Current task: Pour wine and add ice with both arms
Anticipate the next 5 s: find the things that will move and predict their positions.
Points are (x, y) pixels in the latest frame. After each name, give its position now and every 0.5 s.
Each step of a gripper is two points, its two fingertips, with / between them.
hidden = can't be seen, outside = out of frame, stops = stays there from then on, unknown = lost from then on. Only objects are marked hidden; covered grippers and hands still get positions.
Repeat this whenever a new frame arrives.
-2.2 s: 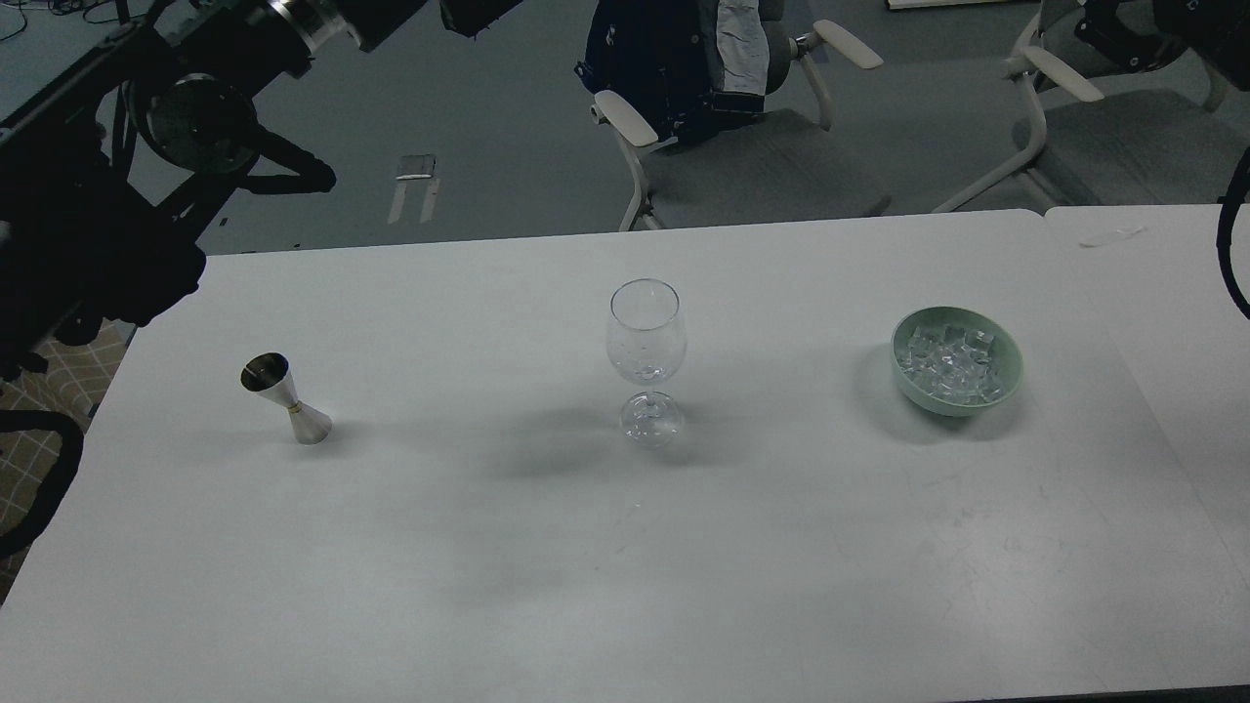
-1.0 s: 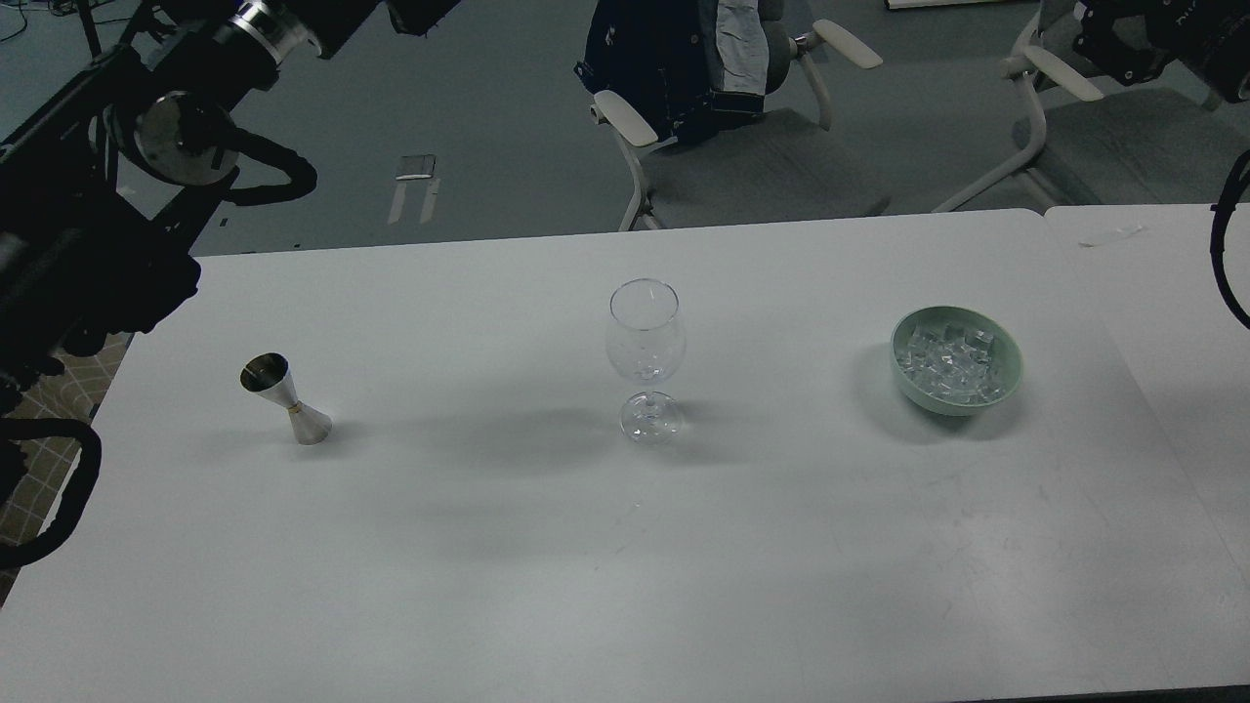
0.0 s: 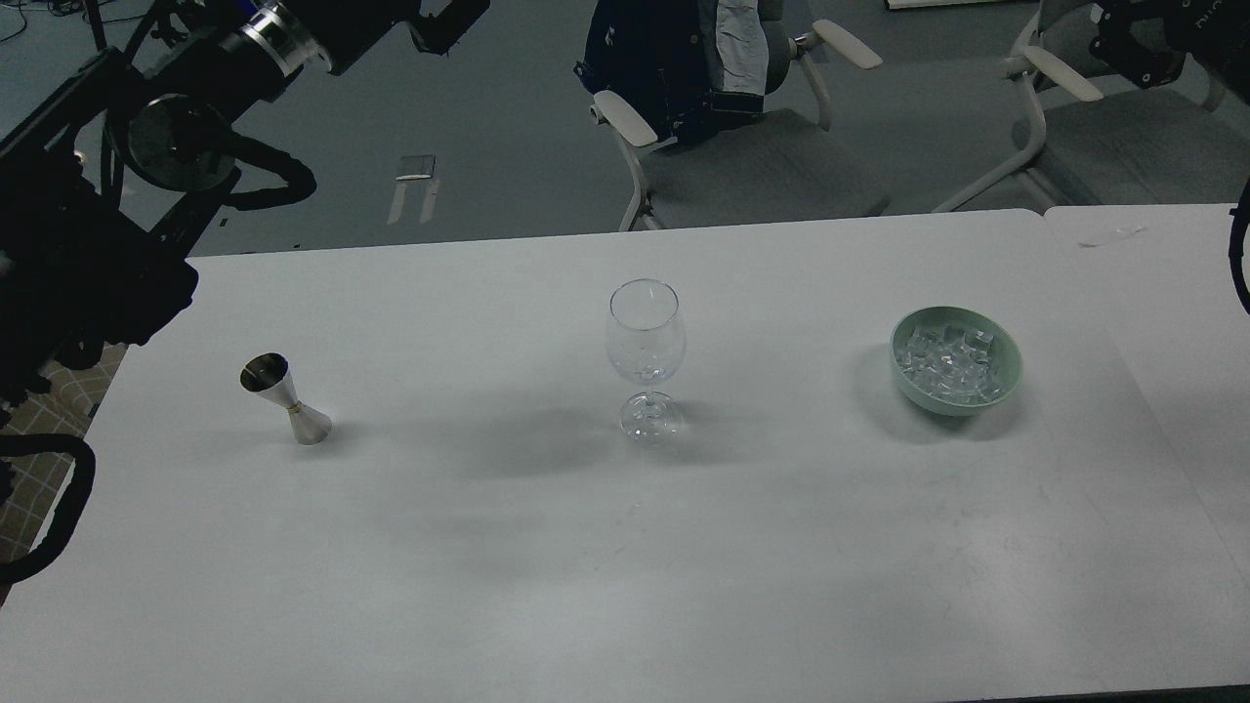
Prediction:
robot's left gripper: outside outside outside/(370, 32) (115, 217)/(227, 292) (211, 389)/(303, 435) (265, 409)/(347, 437) (202, 411)/(291, 429) (219, 399)/(303, 413) (219, 391)/(303, 403) (232, 389)/(312, 401) (255, 375)/(304, 384)
robot's right gripper: outside outside outside outside/(1057, 19) outside/(1054, 32) outside/(1073, 34) outside/(1074, 39) outside/(1079, 41) outside/(1083, 43) outside/(1083, 50) outside/(1082, 55)

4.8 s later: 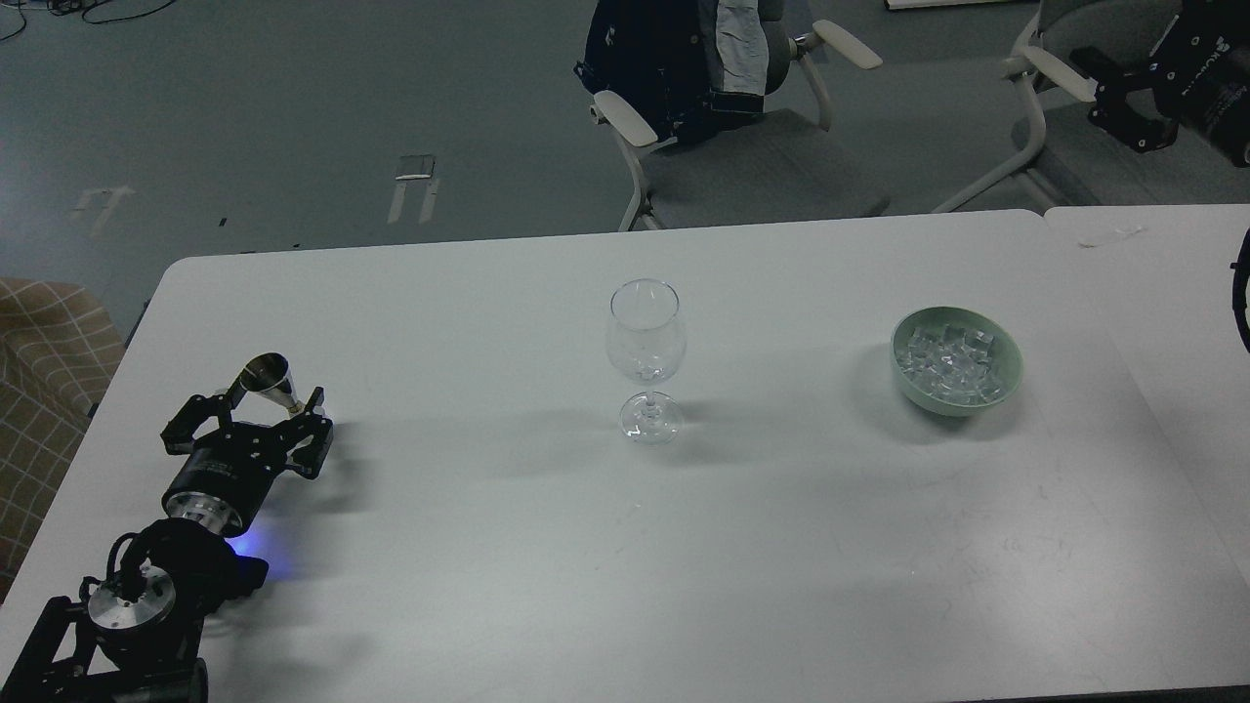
steel jigger: (287, 398) (287, 398) (289, 396) (297, 391) (302, 376) (319, 334) (387, 287) (462, 239) (503, 220) (566, 220) (593, 235)
robot's left gripper: (252, 377)/(309, 387) (269, 374)/(304, 381) (279, 372)/(308, 378) (301, 376)/(304, 376) (301, 371)/(301, 371) (322, 323)/(322, 323) (394, 275)/(394, 275) (467, 235)/(467, 235) (519, 216)/(519, 216) (577, 215)/(577, 215) (606, 232)/(606, 232)

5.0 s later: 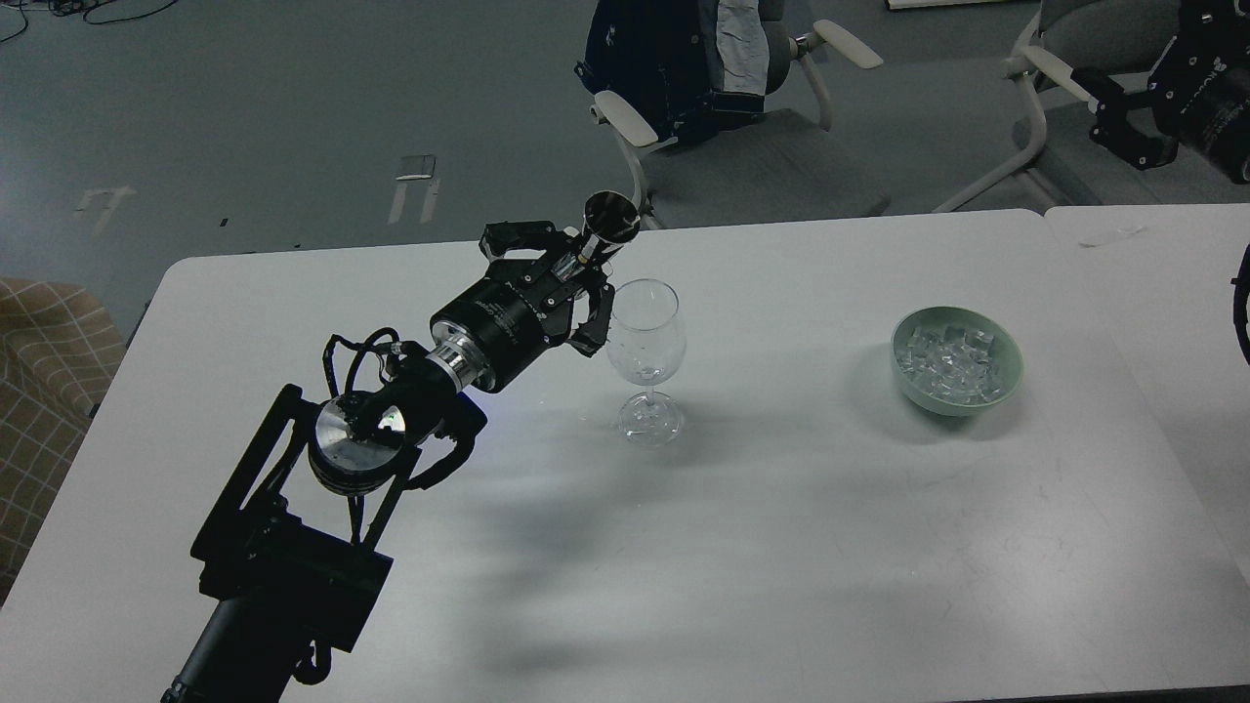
robot's left gripper: (606, 232)/(606, 232) (602, 222)/(602, 222) (604, 215)/(604, 215) (592, 212)/(592, 212) (587, 207)/(587, 207) (579, 202)/(579, 202) (571, 202)/(571, 202) (572, 201)/(572, 201) (585, 212)/(585, 212) (581, 213)/(581, 213) (575, 215)/(575, 215)

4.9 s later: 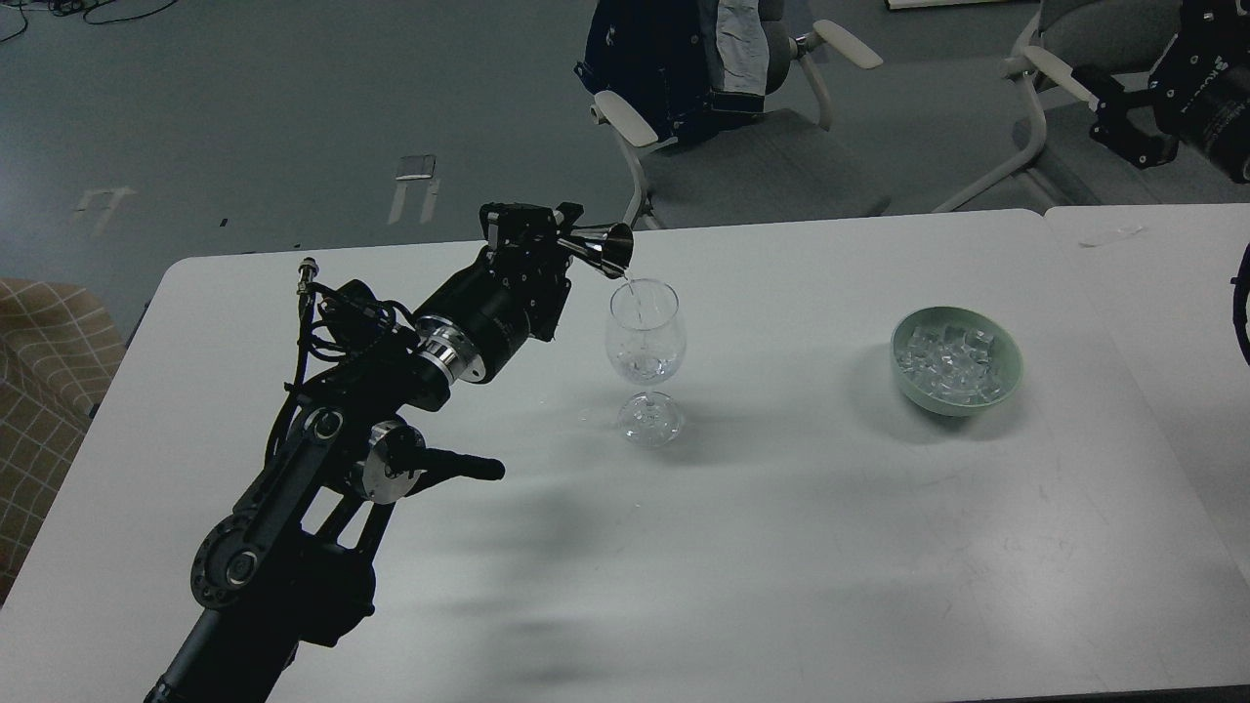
steel jigger: (590, 246) (595, 256) (588, 254) (475, 226) (389, 292) (373, 356) (376, 380) (379, 386) (374, 390) stops
robot's left gripper: (576, 216)/(576, 216) (581, 221)/(581, 221) (576, 222)/(576, 222) (477, 177)/(477, 177) (379, 303)/(379, 303) (371, 350)/(388, 357) (361, 350)/(395, 364) (357, 349)/(398, 366) (338, 350)/(415, 383) (318, 363)/(396, 396) (259, 412)/(340, 447)

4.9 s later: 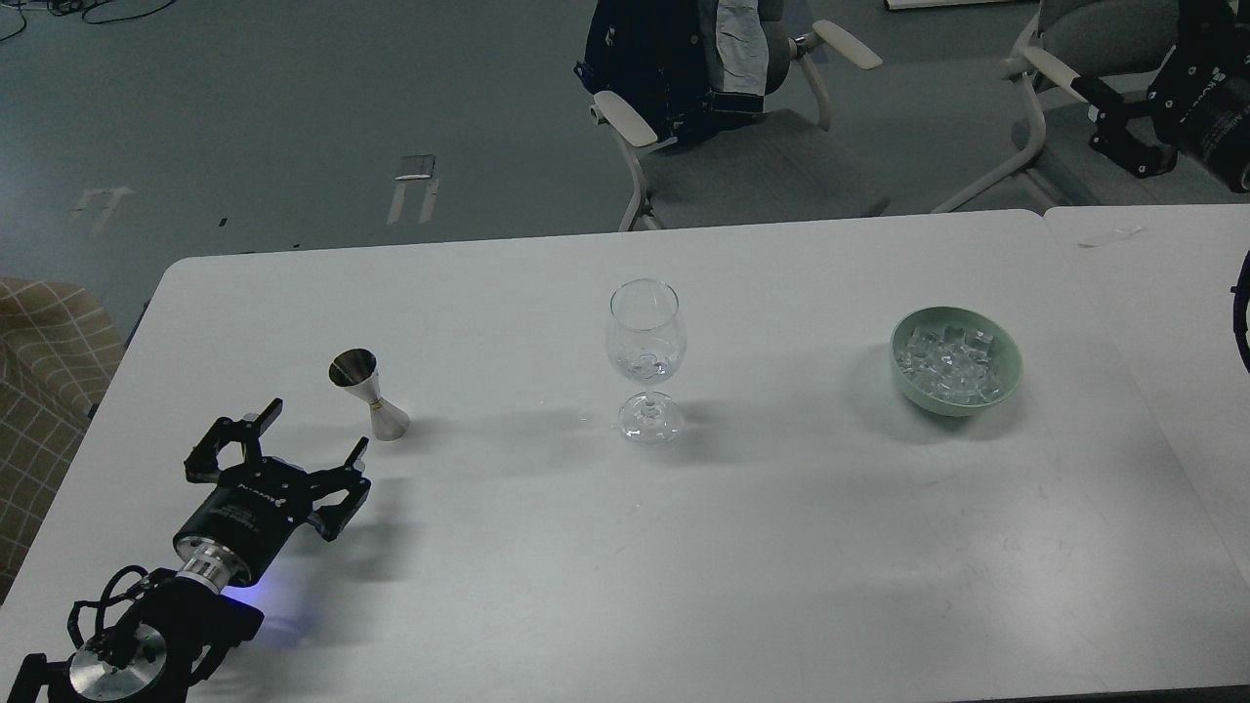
robot's left gripper: (279, 403)/(359, 437) (45, 306)/(154, 351) (100, 71)/(191, 153) (153, 74)/(239, 153) (184, 77)/(270, 155) stops
robot's right gripper: outside/(1084, 79) outside/(1097, 87) (1096, 69)/(1138, 118) (1031, 255)/(1107, 239) (996, 360)/(1066, 334) (962, 341)/(1006, 321) (945, 365)/(986, 346) (934, 376)/(975, 357) (927, 382)/(969, 362) (935, 376)/(978, 356) (920, 378)/(962, 358)

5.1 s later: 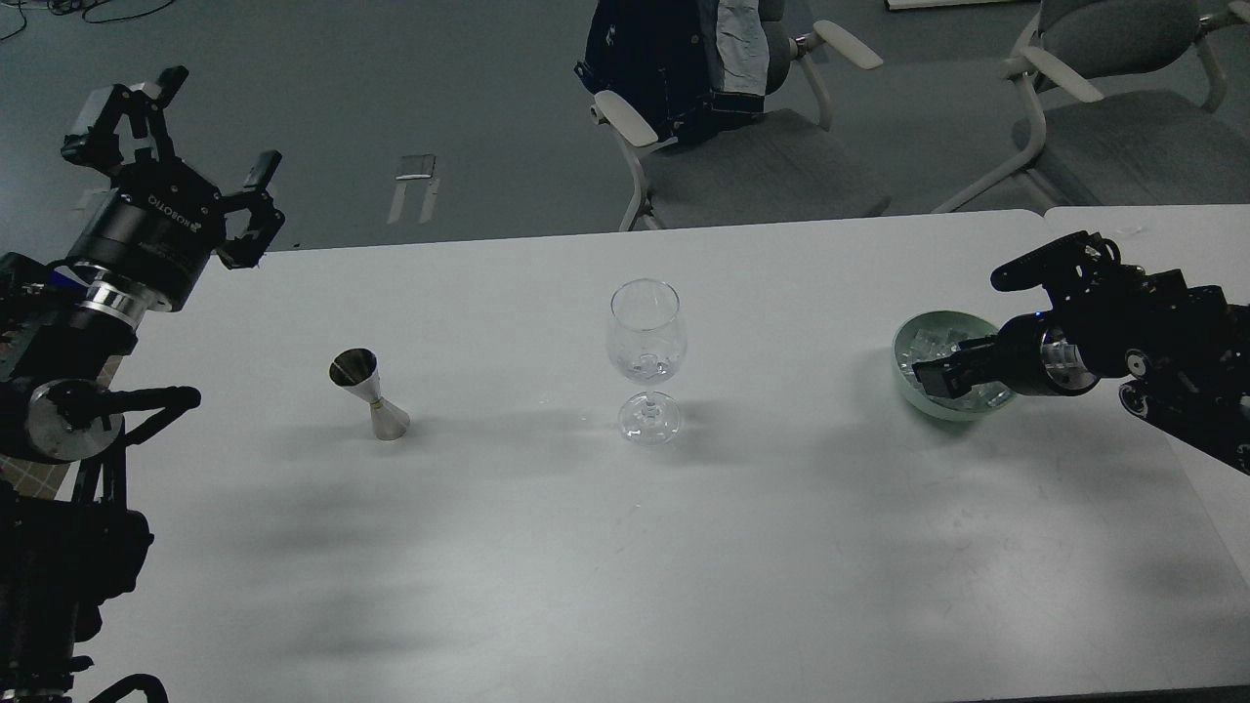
clear ice cube: (937, 355) (932, 357) (935, 353) (980, 326) (996, 164) (822, 138) (673, 156) (656, 247) (652, 276) (648, 281) (649, 287)
robot's right gripper: (920, 379)/(963, 360) (915, 381)/(955, 363) (924, 373)/(947, 363) (977, 337)/(1001, 327) (975, 198)/(1001, 182) (761, 112)/(785, 87) (658, 185)/(678, 159) (645, 273)/(664, 247) (644, 298)/(662, 272) (634, 306)/(654, 279) (638, 313)/(660, 283)

